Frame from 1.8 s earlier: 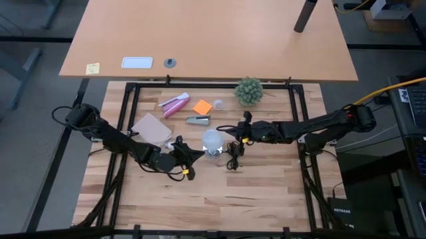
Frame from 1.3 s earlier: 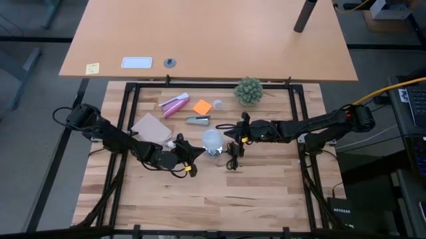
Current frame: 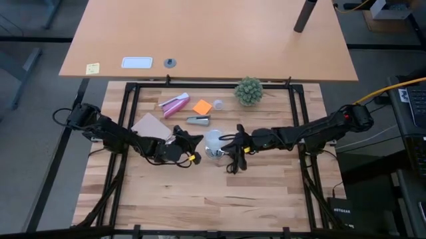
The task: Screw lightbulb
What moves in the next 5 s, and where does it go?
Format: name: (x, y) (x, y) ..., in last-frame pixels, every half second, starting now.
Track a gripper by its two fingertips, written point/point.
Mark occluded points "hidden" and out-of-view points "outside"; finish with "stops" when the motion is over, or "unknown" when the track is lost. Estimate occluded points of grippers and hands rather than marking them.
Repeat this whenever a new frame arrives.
bundled black power cord: (234, 159) (234, 159) (234, 159) (234, 159) (233, 159) (233, 160) (227, 166) (224, 169) stops
robot's left gripper: (204, 137)/(204, 137) (201, 141)/(201, 141) (205, 155)/(205, 155) (210, 153)/(210, 153) (210, 150)/(210, 150) (208, 147)/(208, 147) (206, 142)/(206, 142) (206, 142)/(206, 142) (207, 153)/(207, 153) (208, 154)/(208, 154) (210, 149)/(210, 149)
robot's right gripper: (221, 149)/(221, 149) (227, 141)/(227, 141) (225, 134)/(225, 134) (226, 134)/(226, 134) (226, 135)/(226, 135) (223, 139)/(223, 139) (223, 150)/(223, 150) (225, 152)/(225, 151) (228, 137)/(228, 137) (226, 128)/(226, 128) (224, 133)/(224, 133)

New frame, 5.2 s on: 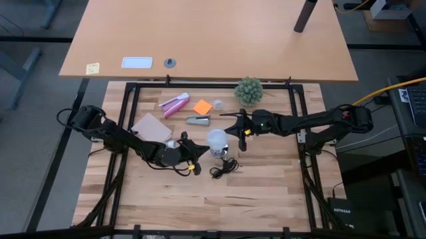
white light bulb: (217, 139) (217, 137) (217, 137) (218, 141) (222, 144) stops
bundled black power cord: (224, 168) (222, 169) (220, 167) (209, 168) stops
robot's left gripper: (210, 146)/(210, 147) (208, 142)/(208, 142) (208, 138)/(208, 138) (207, 134)/(207, 134) (208, 134)/(208, 134) (208, 136)/(208, 136) (208, 136)/(208, 136) (209, 138)/(209, 138) (212, 136)/(212, 136) (203, 139)/(203, 139) (173, 146)/(173, 146)
robot's right gripper: (224, 133)/(224, 132) (224, 134)/(224, 133) (225, 136)/(225, 136) (224, 147)/(224, 147) (226, 149)/(226, 149) (230, 150)/(230, 150) (238, 153)/(238, 153) (238, 157)/(238, 157) (238, 155)/(238, 155) (254, 145)/(254, 145) (294, 128)/(294, 128)

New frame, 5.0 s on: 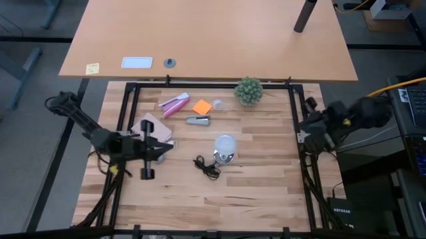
robot's left gripper: (173, 146)/(173, 146) (193, 153)/(193, 153) (216, 141)/(216, 141) (217, 138)/(217, 138) (217, 142)/(217, 142) (217, 148)/(217, 148) (217, 138)/(217, 138) (216, 132)/(216, 132) (218, 138)/(218, 138) (217, 143)/(217, 143) (217, 150)/(217, 150)
robot's right gripper: (294, 128)/(294, 128) (270, 144)/(270, 144) (238, 150)/(238, 150) (235, 152)/(235, 151) (236, 147)/(236, 147) (238, 141)/(238, 140) (239, 140)/(239, 140) (235, 156)/(235, 156) (235, 152)/(235, 152) (237, 145)/(237, 145) (236, 135)/(236, 135)

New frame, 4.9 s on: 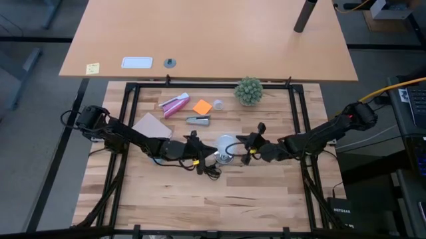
robot's left gripper: (217, 150)/(217, 150) (218, 143)/(218, 143) (217, 131)/(217, 131) (218, 136)/(218, 136) (218, 141)/(218, 141) (218, 149)/(218, 149) (219, 143)/(219, 143) (219, 132)/(219, 132) (217, 137)/(217, 137) (217, 145)/(217, 145) (217, 149)/(217, 149)
robot's right gripper: (236, 138)/(236, 138) (237, 131)/(237, 131) (236, 148)/(236, 148) (235, 154)/(235, 154) (234, 149)/(234, 149) (236, 139)/(236, 139) (236, 129)/(236, 129) (235, 153)/(235, 153) (234, 154)/(234, 154) (236, 148)/(236, 148) (237, 139)/(237, 139)

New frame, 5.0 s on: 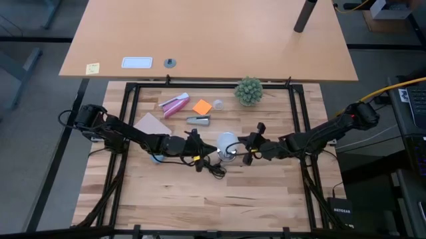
robot's left gripper: (217, 149)/(217, 149) (220, 145)/(220, 145) (219, 131)/(219, 131) (218, 129)/(218, 129) (222, 134)/(222, 134) (222, 139)/(222, 139) (222, 147)/(222, 147) (223, 145)/(223, 145) (223, 137)/(223, 137) (223, 128)/(223, 128) (224, 133)/(224, 133)
robot's right gripper: (237, 139)/(237, 139) (238, 135)/(238, 135) (237, 149)/(237, 148) (234, 155)/(234, 155) (234, 155)/(234, 155) (236, 147)/(236, 147) (238, 138)/(239, 138) (238, 140)/(238, 140) (239, 154)/(239, 154) (238, 159)/(238, 159) (238, 150)/(238, 150)

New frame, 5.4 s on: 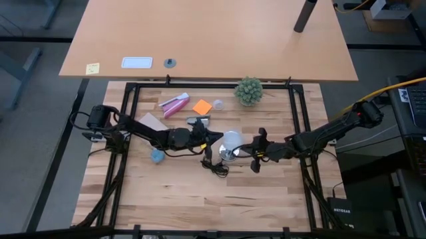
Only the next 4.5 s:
bundled black power cord: (215, 167) (225, 165) (226, 167) (224, 168) (222, 169) stops
robot's left gripper: (224, 137)/(224, 137) (224, 145)/(224, 145) (224, 142)/(224, 142) (225, 134)/(225, 134) (224, 126)/(224, 126) (224, 133)/(224, 133) (225, 139)/(225, 139) (225, 148)/(225, 148) (226, 143)/(226, 143) (225, 131)/(225, 131)
robot's right gripper: (239, 148)/(239, 147) (242, 138)/(242, 138) (242, 136)/(242, 136) (239, 148)/(239, 148) (239, 156)/(239, 156) (240, 148)/(240, 148) (241, 147)/(241, 147) (242, 138)/(243, 137) (243, 134)/(243, 134) (240, 154)/(240, 153)

